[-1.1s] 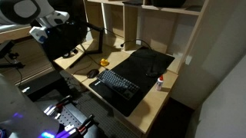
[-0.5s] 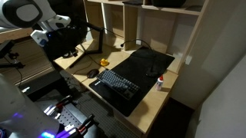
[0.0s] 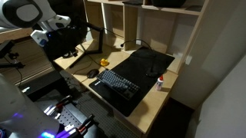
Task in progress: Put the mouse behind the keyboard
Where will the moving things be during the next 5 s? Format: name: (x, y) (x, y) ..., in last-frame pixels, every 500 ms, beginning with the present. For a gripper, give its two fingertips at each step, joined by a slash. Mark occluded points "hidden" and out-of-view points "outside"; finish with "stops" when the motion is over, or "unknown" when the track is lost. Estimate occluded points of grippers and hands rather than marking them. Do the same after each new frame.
gripper: (76, 56)/(70, 50) (83, 57)/(75, 52) (86, 60)/(77, 55) (88, 63)/(81, 58) (90, 68)/(83, 63) (92, 70)/(86, 65) (95, 69)/(88, 64) (93, 71)/(87, 67) (98, 71)/(91, 67) (93, 74)/(86, 71) (93, 74)/(88, 72)

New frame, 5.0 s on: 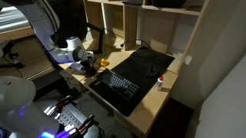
black computer mouse: (91, 73) (91, 72) (93, 64) (96, 62) (109, 57) (114, 56) (123, 55) (123, 61) (125, 67) (126, 72) (126, 72)
gripper: (93, 74)/(88, 72) (93, 74)/(89, 72) (96, 66)/(91, 63) (96, 65)/(92, 61) (111, 60)/(108, 55) (114, 58)/(113, 52) (123, 58)/(123, 51) (122, 66)/(125, 60) (124, 71)/(127, 65) (126, 77)/(130, 72) (127, 77)/(132, 70)

